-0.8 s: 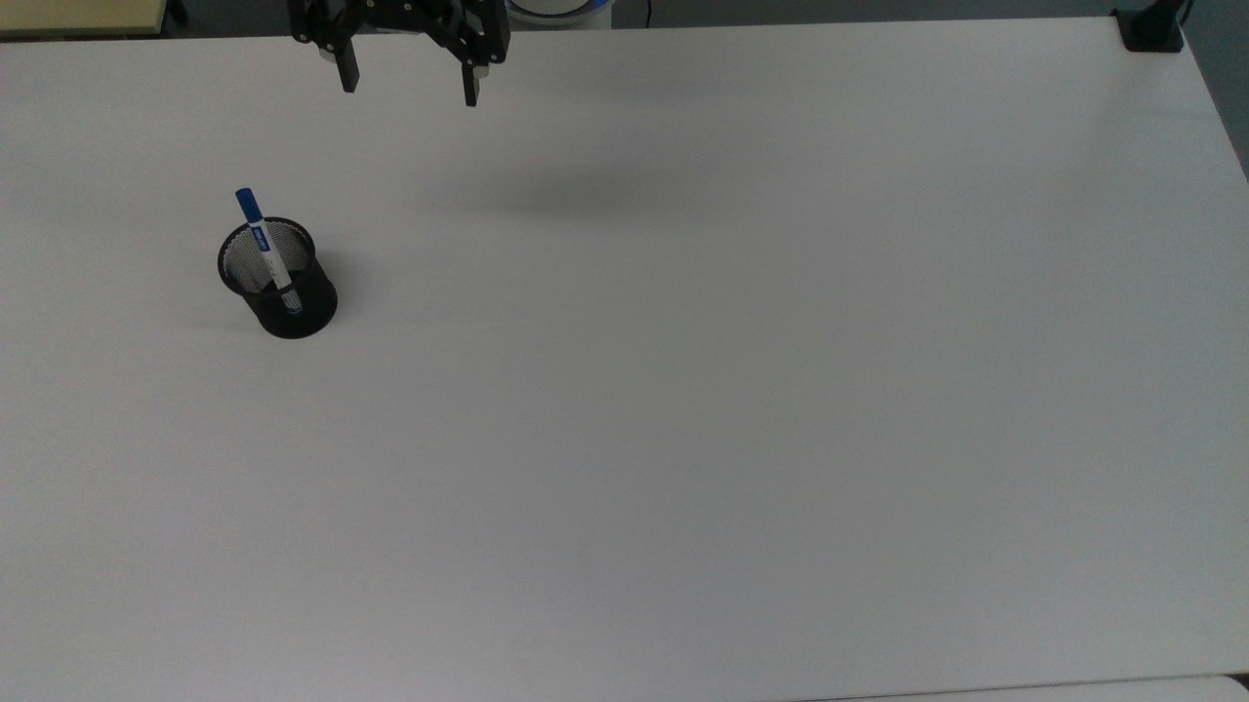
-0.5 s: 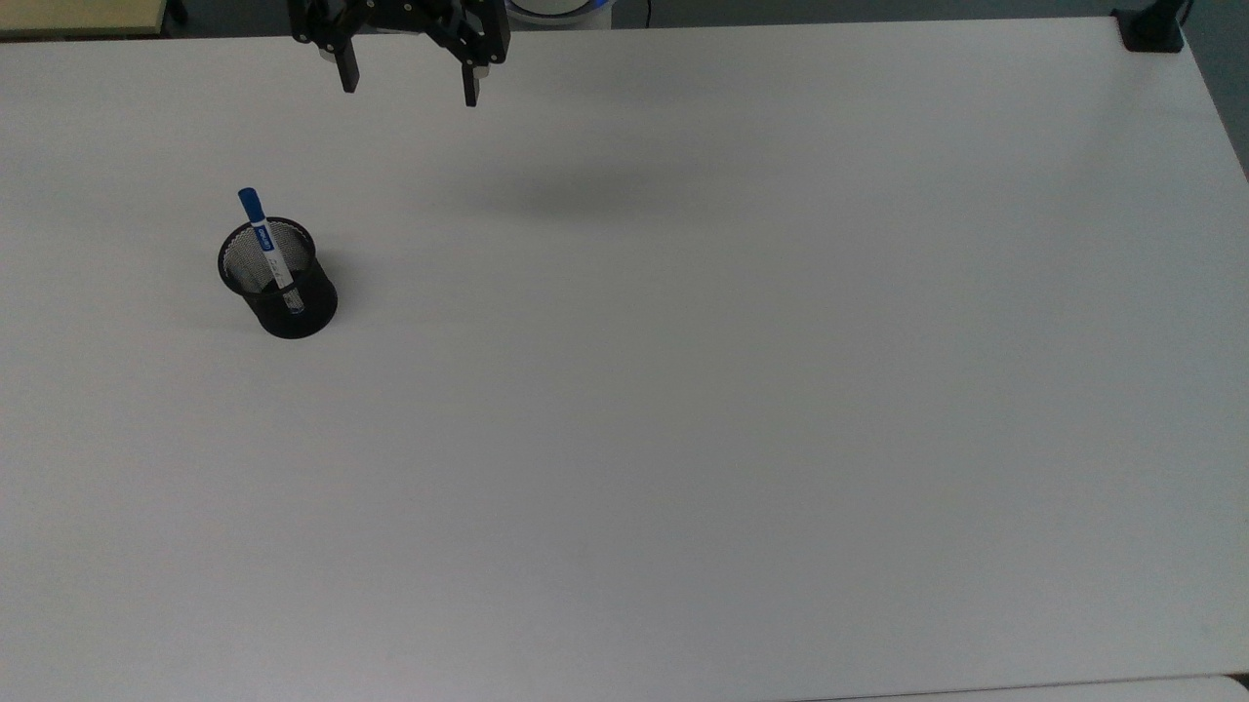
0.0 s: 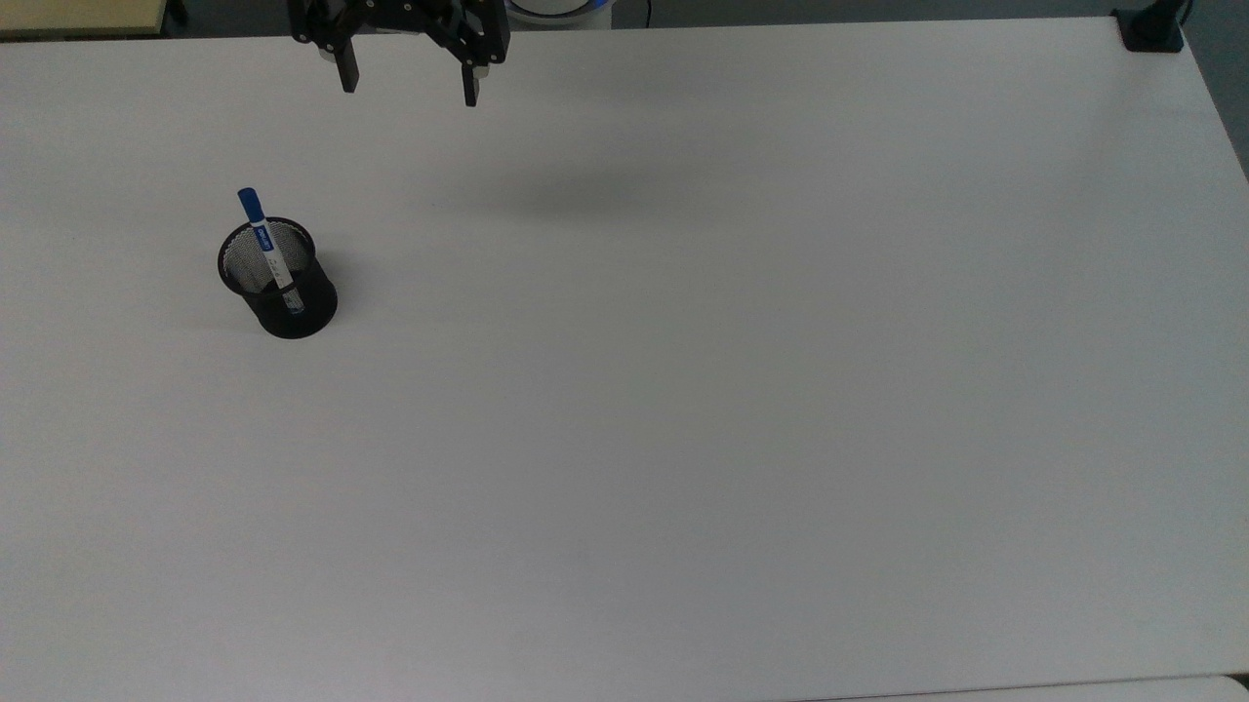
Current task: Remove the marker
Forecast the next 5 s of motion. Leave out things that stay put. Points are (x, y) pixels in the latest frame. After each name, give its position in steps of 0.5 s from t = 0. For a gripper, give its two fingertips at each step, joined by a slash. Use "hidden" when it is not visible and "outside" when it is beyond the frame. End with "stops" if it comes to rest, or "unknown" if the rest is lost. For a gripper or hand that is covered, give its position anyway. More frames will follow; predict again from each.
blue and white marker: (271, 250) (271, 250) (271, 250) (271, 250) (271, 250) (255, 255) (239, 254) (211, 141) (369, 108) (534, 121) (598, 158)
black mesh pen holder: (277, 277) (277, 277) (277, 277) (277, 277) (277, 277) (246, 273) (235, 276) stops
gripper: (358, 84)/(468, 97) (329, 80)/(441, 79) (215, 111)/(326, 117) (164, 160)/(268, 169) (193, 203)/(285, 209) (230, 214)/(256, 216) (231, 214)/(250, 216) (190, 100)/(212, 104) outside (529, 101)/(546, 102) (583, 125)/(599, 129)

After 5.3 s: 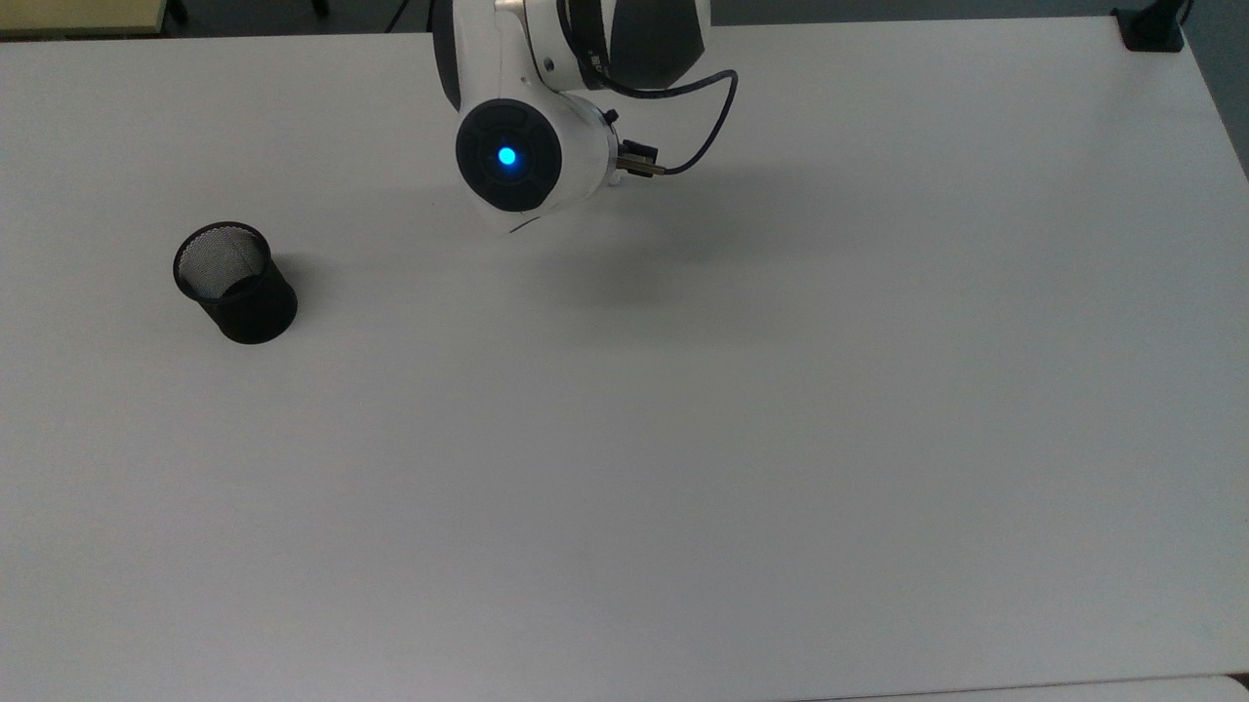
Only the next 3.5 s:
blue and white marker: (611, 172) hidden hidden (589, 252) (528, 237) (479, 224) (435, 212) (404, 203)
gripper: (594, 144)/(610, 148) (622, 201)/(637, 206) (627, 272)/(645, 278) (619, 283)/(686, 298) (609, 271)/(693, 292) (539, 177)/(634, 208) (429, 67)/(534, 93) (376, 62)/(485, 75)

